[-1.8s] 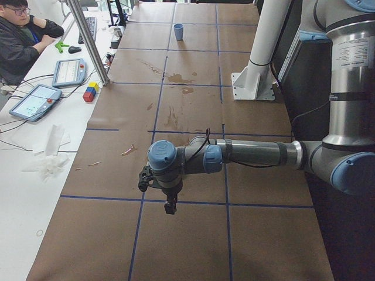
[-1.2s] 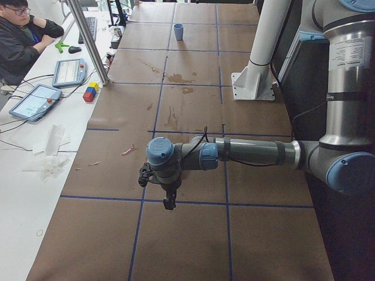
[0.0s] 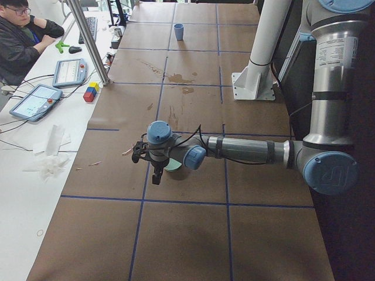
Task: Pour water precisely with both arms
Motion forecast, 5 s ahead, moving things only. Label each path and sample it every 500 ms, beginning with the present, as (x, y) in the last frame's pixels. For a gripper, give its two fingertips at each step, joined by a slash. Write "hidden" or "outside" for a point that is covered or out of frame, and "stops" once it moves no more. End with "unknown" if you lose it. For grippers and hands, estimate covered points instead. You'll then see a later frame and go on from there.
light green bowl: (172, 164) (171, 162) (170, 161) (169, 155) (168, 147) (167, 125) (165, 95) (176, 81) (178, 82) stops
robot's left gripper: (158, 182)/(163, 164) (168, 175)/(168, 159) (173, 170)/(172, 160) (175, 163)/(175, 163) (172, 156)/(172, 156) (165, 128)/(165, 128) (170, 102)/(170, 102) (180, 89)/(179, 89) (183, 89)/(183, 89) (183, 91)/(182, 87) (181, 92)/(179, 82)

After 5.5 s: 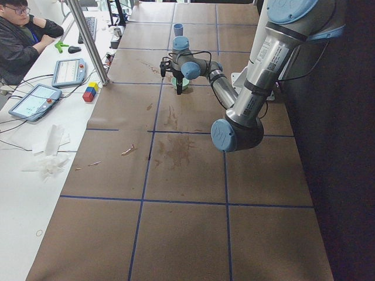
robot's right gripper: (196, 2)/outside (194, 4)/outside (193, 17)/(192, 12) (193, 23)/(191, 17) (191, 29)/(190, 23) (188, 34)/(187, 28) (184, 38)/(184, 31) (182, 39)/(182, 32) (180, 36)/(179, 30) (178, 34)/(178, 27) (176, 34)/(176, 27)

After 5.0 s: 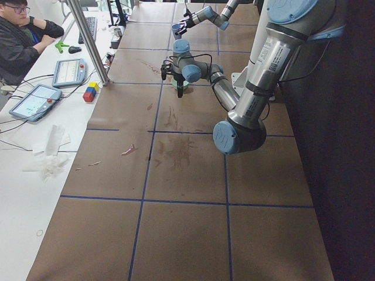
blue cup: (177, 32) (176, 31) (175, 29) (174, 27) (171, 31) (168, 38) (170, 48) (172, 53) (174, 57) (175, 59) hidden
robot's right gripper: (176, 34)/(176, 27) (175, 35)/(175, 28) (174, 32)/(174, 26) (173, 31)/(173, 25) (173, 33)/(171, 26) (168, 44)/(165, 36) (171, 55)/(167, 46) (173, 60)/(170, 49) (174, 62)/(170, 51) stops

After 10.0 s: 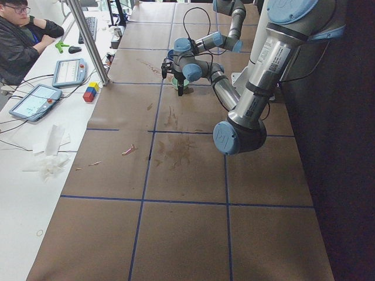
blue cup: (173, 57) (173, 48) (173, 40) (173, 33) (177, 30) (179, 28) stops
robot's right gripper: (174, 65)/(170, 54) (171, 57)/(169, 49) (170, 48)/(169, 40) (174, 38)/(173, 31) (178, 34)/(178, 27) stops

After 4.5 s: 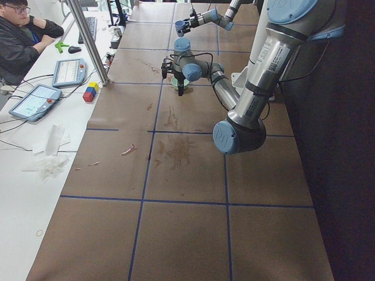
robot's right gripper: (179, 32)/(179, 26) (179, 32)/(179, 25) (180, 32)/(179, 25) (181, 32)/(181, 25) (186, 34)/(185, 28) (194, 27)/(192, 22) (198, 25)/(195, 20) (197, 18)/(195, 14) (193, 11)/(191, 7) (188, 9)/(186, 5) (185, 5)/(184, 0)

